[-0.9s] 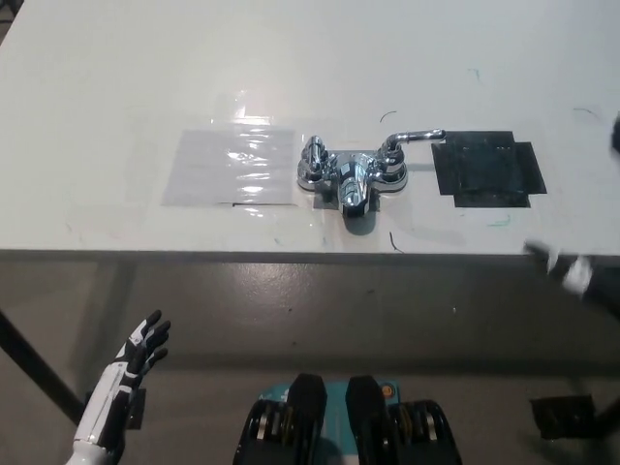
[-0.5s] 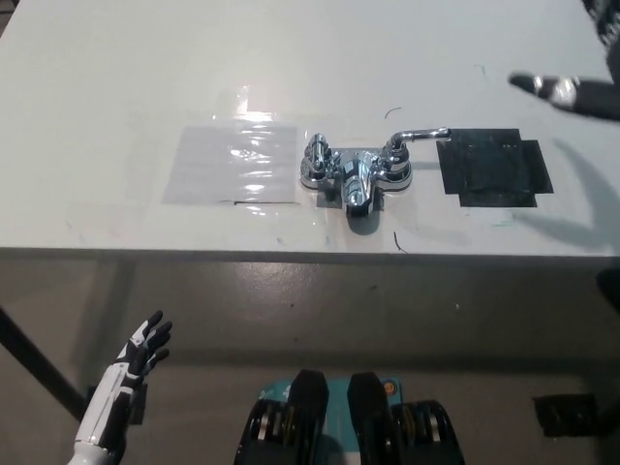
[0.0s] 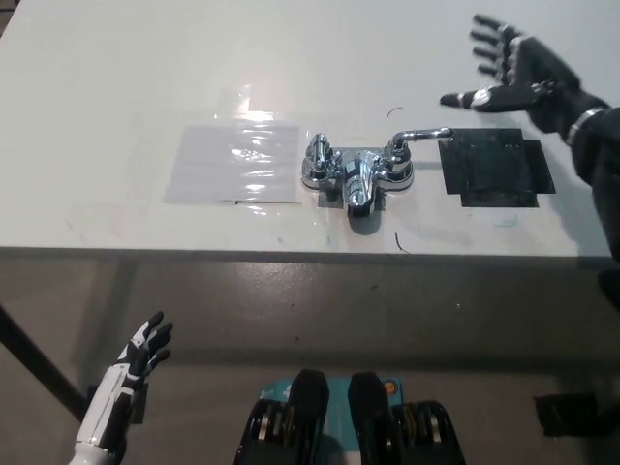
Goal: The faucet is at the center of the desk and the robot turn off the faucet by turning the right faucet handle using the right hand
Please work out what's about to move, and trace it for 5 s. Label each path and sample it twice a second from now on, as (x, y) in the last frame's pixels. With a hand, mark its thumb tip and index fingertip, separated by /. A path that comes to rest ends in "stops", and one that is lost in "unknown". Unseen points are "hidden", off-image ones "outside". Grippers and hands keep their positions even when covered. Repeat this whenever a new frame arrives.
chrome faucet lever handle: (414, 141) (414, 141) (414, 141) (414, 141) (405, 144) (396, 147) (388, 150) (379, 152) (382, 152) (388, 151) (394, 151)
left robot hand: (162, 313)/(172, 325) (171, 311)/(181, 323) (178, 309)/(187, 320) (181, 304)/(190, 315) (181, 301)/(190, 312) (180, 298)/(190, 309) (179, 295)/(189, 306) (179, 295)/(189, 306) (178, 295)/(188, 305) (177, 294)/(187, 305) (173, 293)/(183, 304)
right robot hand: (441, 100)/(475, 17) (407, 122)/(434, 50) (387, 140)/(410, 75) (386, 151)/(408, 88) (377, 159)/(394, 97) (364, 163)/(377, 101) (353, 160)/(368, 98) (333, 131)/(377, 76) (336, 115)/(403, 78) (339, 109)/(424, 83) (414, 29)/(518, 17)

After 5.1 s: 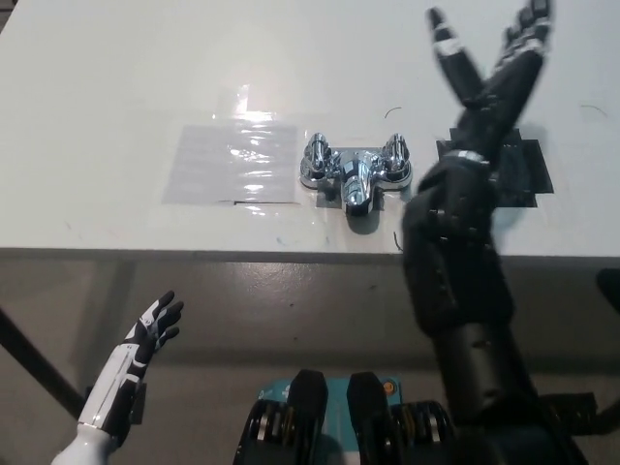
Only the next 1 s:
right robot hand: (433, 10)/(541, 0) (585, 7)/(618, 5) (542, 310)/(618, 257)

